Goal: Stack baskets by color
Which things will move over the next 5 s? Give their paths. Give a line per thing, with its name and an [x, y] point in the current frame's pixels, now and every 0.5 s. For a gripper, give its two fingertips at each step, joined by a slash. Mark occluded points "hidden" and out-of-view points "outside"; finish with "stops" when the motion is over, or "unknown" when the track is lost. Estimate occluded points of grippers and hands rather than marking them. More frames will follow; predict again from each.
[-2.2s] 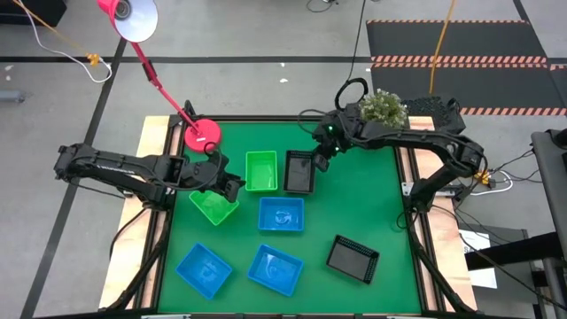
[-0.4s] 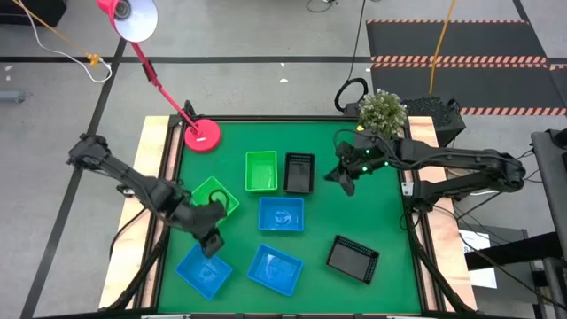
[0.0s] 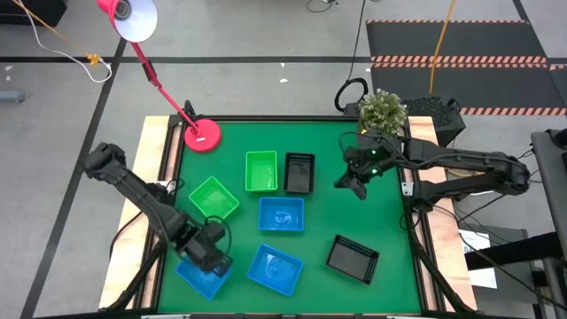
blue plastic basket: [204, 270] [204, 270] [204, 270] [204, 270] [216, 257] [225, 237] [235, 201] [265, 200] [284, 203] [286, 207] [284, 210]
robot's left gripper: [213, 260]/[218, 264] [195, 261]/[208, 268] [188, 247]/[199, 256] [193, 249]/[198, 254] [204, 252]/[204, 252] [212, 223]/[212, 223] [216, 192]/[216, 192] [247, 190]/[247, 190] [264, 194]/[264, 194] [266, 198]/[266, 198] [266, 201]/[266, 201]
robot's right gripper: [334, 185]/[334, 185] [344, 190]/[344, 190] [348, 190]/[348, 190] [350, 190]/[350, 190] [345, 182]/[345, 182] [343, 172]/[343, 172] [349, 182]/[349, 182] [361, 186]/[361, 186] [369, 185]/[369, 185] [371, 189]/[371, 189] [373, 191]/[373, 191]

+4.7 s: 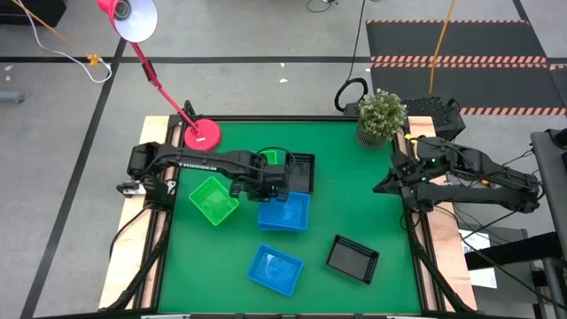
robot's left gripper: [265, 200]/[265, 200] [266, 202]/[266, 202] [264, 204]/[264, 204] [258, 207]/[259, 207] [255, 206]/[261, 206] [251, 190]/[257, 191] [245, 166]/[247, 168] [234, 167]/[235, 168] [227, 174]/[228, 175] [232, 173]/[233, 174] [214, 182]/[216, 184]
robot's right gripper: [372, 190]/[372, 190] [373, 191]/[373, 191] [373, 191]/[373, 191] [373, 191]/[373, 191] [373, 191]/[373, 191] [362, 181]/[362, 181] [313, 174]/[313, 174] [304, 179]/[304, 179] [311, 184]/[311, 184] [310, 182]/[310, 182] [304, 172]/[304, 172]

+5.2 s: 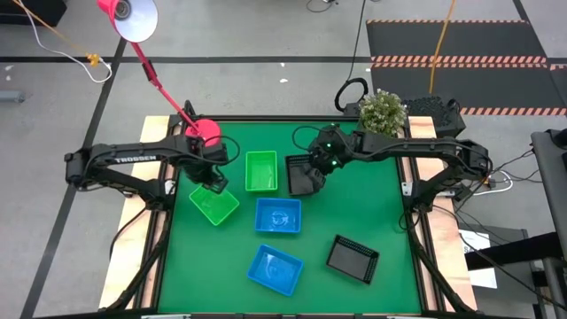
green plastic basket: [214, 200] [214, 200] [215, 199] [221, 186] [234, 164] [244, 160] [251, 163] [258, 167] [261, 170] [261, 172] [261, 175]
robot's left gripper: [206, 182]/[211, 185] [199, 184]/[205, 189] [204, 186]/[205, 186] [214, 167]/[214, 167] [233, 143]/[233, 143] [250, 141]/[250, 141] [261, 146]/[261, 147] [264, 150]/[264, 151] [264, 151]/[264, 151] [259, 156]/[259, 159] [266, 151]/[265, 158]
robot's right gripper: [304, 172]/[304, 172] [303, 184]/[303, 184] [303, 195]/[303, 195] [311, 188]/[311, 188] [319, 182]/[319, 182] [322, 187]/[322, 187] [326, 185]/[326, 185] [331, 182]/[331, 182] stops

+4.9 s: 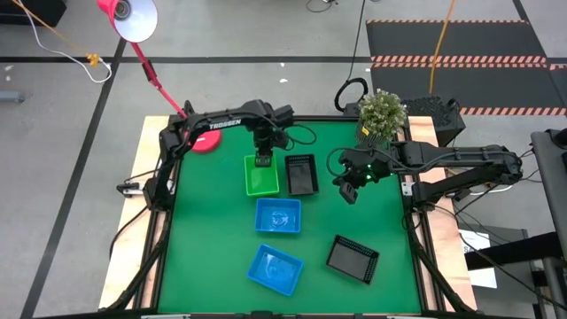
black plastic basket: [353, 259] [353, 259] [353, 259] [353, 259] [353, 259] [353, 259] [353, 259] [353, 259] [353, 259] [355, 258] [341, 247]
robot's left gripper: [267, 153]/[266, 159] [266, 155]/[267, 159] [251, 187]/[251, 189] [252, 200]/[252, 203] [252, 197]/[252, 199] [249, 194]/[249, 196] [248, 195]/[248, 197] [246, 208]/[247, 210] [243, 219]/[244, 221] stops
robot's right gripper: [333, 182]/[333, 182] [333, 182]/[333, 182] [335, 183]/[335, 183] [334, 178]/[334, 178] [334, 180]/[334, 180] [335, 197]/[335, 197] [347, 218]/[348, 214] [354, 238]/[354, 230] [357, 247]/[357, 239] [356, 245]/[357, 242] [348, 239]/[349, 238]

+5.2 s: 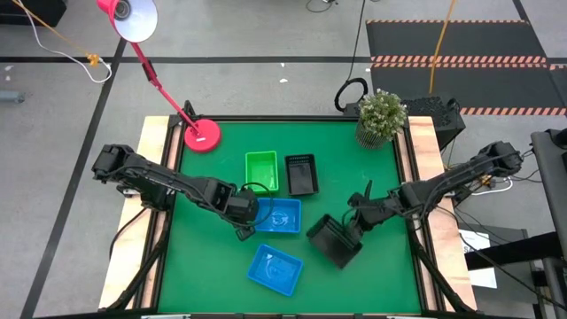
black plastic basket: [334, 241] [324, 210] [314, 180] [306, 156] [301, 160] [299, 166] [301, 170] [303, 172] stops
robot's right gripper: [343, 231]/[343, 231] [330, 192]/[330, 192] [322, 163]/[322, 163] [320, 157]/[320, 157] [315, 157]/[315, 157] [311, 163]/[311, 163] [313, 169]/[314, 169] [315, 169]/[316, 169] [314, 169]/[317, 170] [313, 174]/[318, 175] [319, 164]/[324, 163]

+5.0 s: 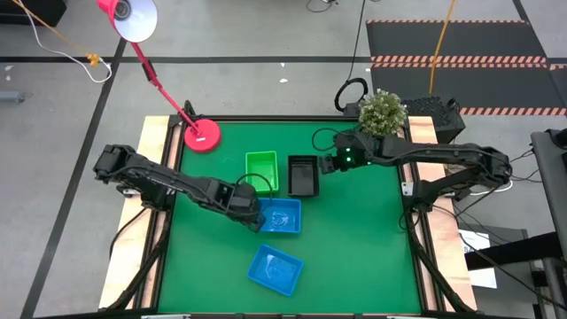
blue plastic basket: [276, 269] [276, 269] [276, 269] [276, 269] [276, 269] [276, 270] [279, 273] [282, 276] [285, 270] [286, 242] [283, 219]
robot's left gripper: [250, 215]/[252, 216] [248, 209]/[258, 211] [252, 212]/[259, 213] [256, 220]/[260, 221] [254, 223]/[262, 224] [254, 249]/[263, 251] [252, 254]/[261, 258] [258, 258]/[262, 260] [270, 266]/[270, 266] [265, 232]/[266, 232] [258, 206]/[258, 206]
robot's right gripper: [319, 164]/[324, 164] [329, 165]/[334, 162] [335, 165]/[340, 162] [336, 165]/[340, 161] [336, 166]/[340, 162] [341, 170]/[345, 166] [341, 179]/[344, 174] [349, 179]/[351, 174] stops

